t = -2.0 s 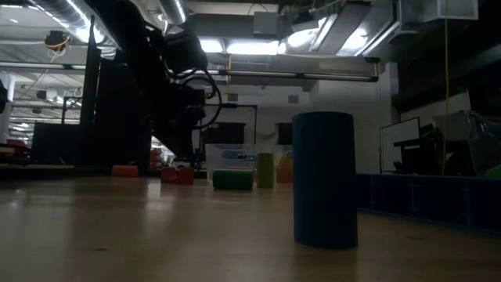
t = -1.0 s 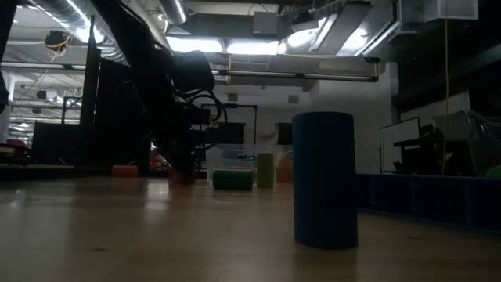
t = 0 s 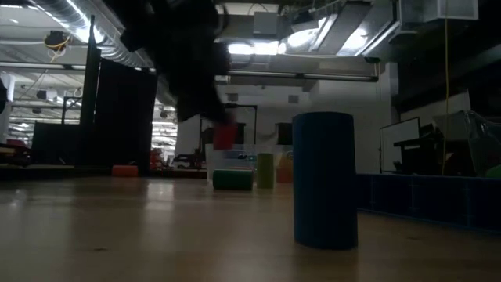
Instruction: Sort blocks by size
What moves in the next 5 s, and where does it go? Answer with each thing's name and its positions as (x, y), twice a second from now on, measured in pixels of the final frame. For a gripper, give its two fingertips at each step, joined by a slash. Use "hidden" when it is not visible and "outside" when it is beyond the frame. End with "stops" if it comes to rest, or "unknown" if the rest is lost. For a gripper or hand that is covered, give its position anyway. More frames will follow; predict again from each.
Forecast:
red block: (225, 136) (263, 111) (286, 96) hidden hidden hidden hidden hidden hidden hidden hidden
blue cylinder: (325, 180) (325, 180) (325, 180) (325, 180) (325, 180) (325, 180) (320, 180) (314, 181) stops
robot's left gripper: (224, 122)/(225, 121) (272, 68)/(272, 67) (292, 103)/(292, 102) (301, 124)/(304, 123) (293, 131)/(299, 129) (288, 122)/(293, 119) (279, 131)/(283, 128) (278, 131)/(283, 129) (273, 114)/(277, 111) (229, 87)/(231, 83) (171, 100)/(173, 98)
robot's right gripper: outside (488, 49)/(471, 50) (455, 65)/(432, 72) (441, 67)/(420, 74) (451, 80)/(428, 86) (488, 132)/(455, 133) outside/(481, 163) outside/(489, 194) (499, 191)/(487, 188) (405, 158)/(399, 156) (351, 124)/(348, 122)

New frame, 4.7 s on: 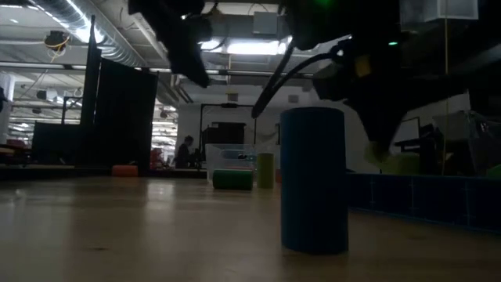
orange-red cylinder: (124, 171) (124, 171) (124, 171) (124, 171) (124, 171) (124, 171) (123, 169) (129, 162) (135, 154) (163, 133) (209, 130)
robot's left gripper: (205, 87)/(207, 84) (163, 103)/(166, 103) (154, 117)/(155, 119) (132, 148)/(135, 151) (130, 159)/(133, 163) (128, 165)/(131, 168) (120, 172)/(123, 175) (119, 175)/(123, 177) (134, 159)/(139, 159) (172, 132)/(176, 128) (229, 114)/(231, 109)
robot's right gripper: (380, 144)/(375, 143) (336, 109)/(333, 107) (302, 119)/(301, 118) (288, 126)/(288, 125) (287, 137)/(287, 135) (287, 139)/(287, 136) (302, 135)/(301, 131) (289, 108)/(290, 107) (291, 96)/(286, 98) (306, 98)/(294, 100) (284, 95)/(275, 96)

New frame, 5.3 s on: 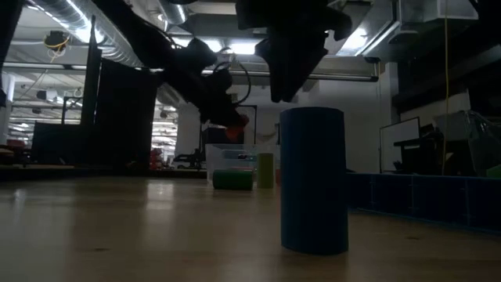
orange-red cylinder: (236, 128) (233, 143) hidden hidden hidden hidden hidden hidden hidden hidden hidden
light green cylinder: (265, 171) (265, 171) (265, 171) (266, 171) (267, 171) (269, 171) (270, 171) (271, 171) (274, 171) (279, 171) (280, 172)
robot's left gripper: (240, 127)/(243, 125) (235, 136)/(241, 134) (222, 128)/(226, 127) (189, 111)/(192, 109) (174, 107)/(176, 103) stops
robot's right gripper: (283, 95)/(274, 95) (278, 102)/(269, 102) (260, 108)/(256, 107) (258, 130)/(253, 128) (258, 150)/(254, 146) (263, 151)/(259, 147) (269, 152)/(266, 148) (267, 156)/(264, 153) (274, 167)/(270, 163) (278, 166)/(273, 162) (279, 165)/(276, 162)

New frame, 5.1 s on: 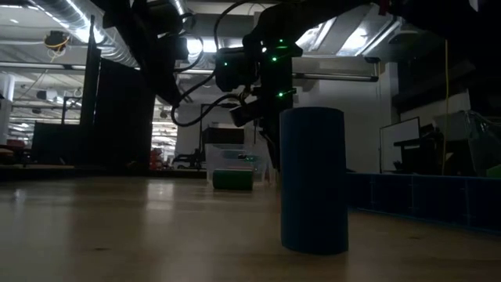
light green cylinder: (280, 172) (280, 172) (279, 172) (258, 139) (246, 129) hidden hidden hidden hidden hidden hidden
robot's left gripper: (177, 106)/(178, 102) (177, 106)/(178, 102) (178, 106)/(178, 102) (177, 106)/(177, 102) (175, 106)/(177, 102) (152, 111)/(152, 104) (69, 101)/(68, 92) (8, 85)/outside outside outside outside
robot's right gripper: (279, 165)/(276, 162) (279, 166)/(275, 162) (277, 165)/(273, 161) (252, 130)/(249, 126) (238, 114)/(237, 110) (244, 129)/(245, 123) (250, 128)/(250, 122) (267, 105)/(266, 103) (276, 103)/(275, 103) stops

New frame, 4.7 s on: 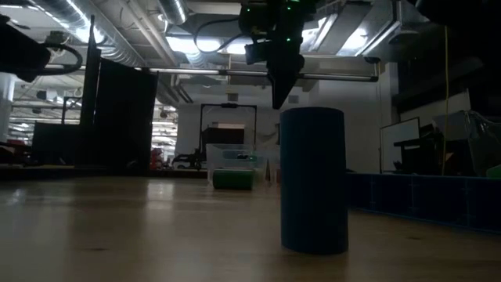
yellow cylinder: hidden hidden hidden hidden hidden (219, 107) (226, 113) (231, 129) (231, 149) (231, 169) (231, 169)
robot's left gripper: outside outside outside outside (5, 166)/(2, 160) (186, 131)/(190, 122) (235, 101)/(239, 97) (237, 131)/(242, 131) (234, 139)/(241, 139) (231, 143)/(240, 142) (228, 148)/(236, 148)
robot's right gripper: (277, 103)/(276, 104) (278, 104)/(277, 104) (288, 105)/(286, 105) (309, 79)/(306, 82) (319, 32)/(317, 41) (326, 0)/(318, 15) outside outside outside/(290, 29) (329, 42)/(294, 71) (364, 155)/(311, 165)

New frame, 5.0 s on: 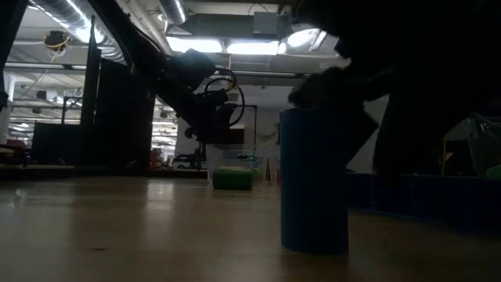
blue cylinder: (314, 181) (302, 180) (293, 179) (283, 179) (270, 177) (235, 169) (222, 144) (216, 115) (220, 134) (227, 165) (227, 165)
robot's left gripper: (228, 148)/(236, 148) (228, 148)/(236, 148) (230, 148)/(237, 148) (232, 148)/(239, 148) (232, 144)/(239, 144) (226, 115)/(232, 113) (206, 92)/(211, 89) (190, 100)/(194, 98) (188, 106)/(192, 104) (196, 114)/(196, 110) (219, 130)/(215, 127)
robot's right gripper: (364, 155)/(311, 165) (322, 173)/(276, 174) (286, 178)/(242, 180) (278, 193)/(251, 191) (269, 192)/(244, 188) (229, 179)/(214, 174) (194, 138)/(189, 135) (202, 109)/(204, 105) (237, 127)/(240, 124) (238, 129)/(243, 124) (260, 95)/(265, 95)

